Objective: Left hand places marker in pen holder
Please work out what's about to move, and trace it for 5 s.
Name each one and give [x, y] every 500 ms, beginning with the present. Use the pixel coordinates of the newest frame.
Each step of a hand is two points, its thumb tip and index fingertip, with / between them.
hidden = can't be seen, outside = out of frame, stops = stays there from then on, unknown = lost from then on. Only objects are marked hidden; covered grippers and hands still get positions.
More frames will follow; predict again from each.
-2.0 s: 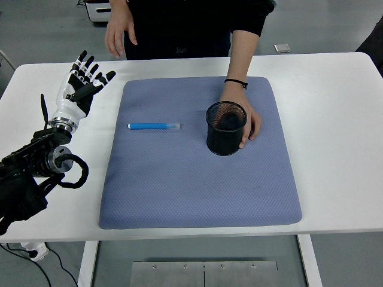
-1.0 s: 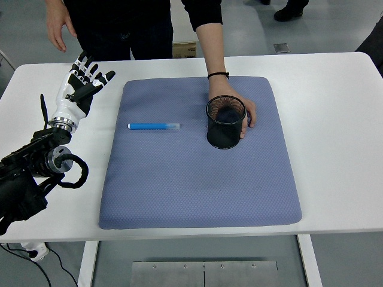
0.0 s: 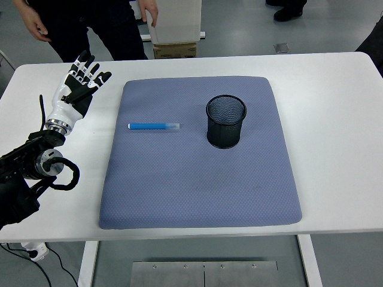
black and white robot hand: [111, 74]/[86, 51] [106, 71]/[81, 48] [109, 55]/[86, 26] [156, 81]/[153, 27] [144, 129]/[163, 83] [143, 144]/[170, 102] [146, 143]/[173, 105] [150, 140]/[171, 118] [152, 136]/[167, 126] [153, 137]/[166, 129] [154, 137]/[164, 133]
human hand on the left: [47, 33]/[50, 41] [26, 18]/[30, 23] [9, 4]/[10, 7] outside outside outside outside outside outside outside outside
human hand on the right: [144, 21]/[153, 26] [100, 2]/[105, 10] outside outside outside outside outside outside outside outside outside

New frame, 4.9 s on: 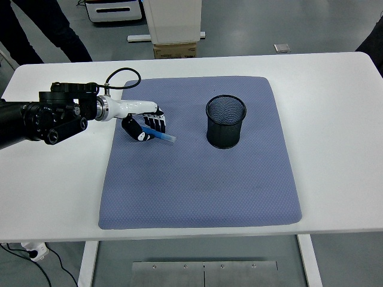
blue marker: [153, 132] [154, 131] [158, 119] [169, 104] [193, 89] [219, 79] [248, 80] [255, 78] [246, 80] [238, 99] [230, 115]
black and white robot hand: [154, 137]/[164, 133] [154, 136]/[163, 133] [159, 123]/[167, 121] [171, 108]/[179, 106] [194, 93]/[203, 89] [220, 84]/[229, 78] [248, 84]/[257, 78] [256, 81]/[262, 72] [247, 83]/[250, 74] [247, 84]/[248, 63] [249, 80]/[242, 40]

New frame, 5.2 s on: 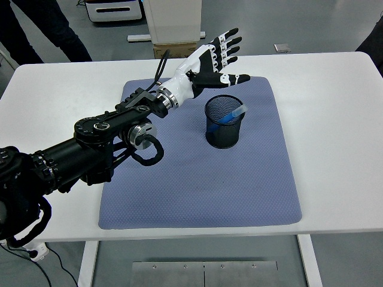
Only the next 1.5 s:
black and white robot hand: [250, 78]/[238, 29] [180, 73]/[161, 38] [125, 80]/[100, 57] [109, 80]/[82, 59]

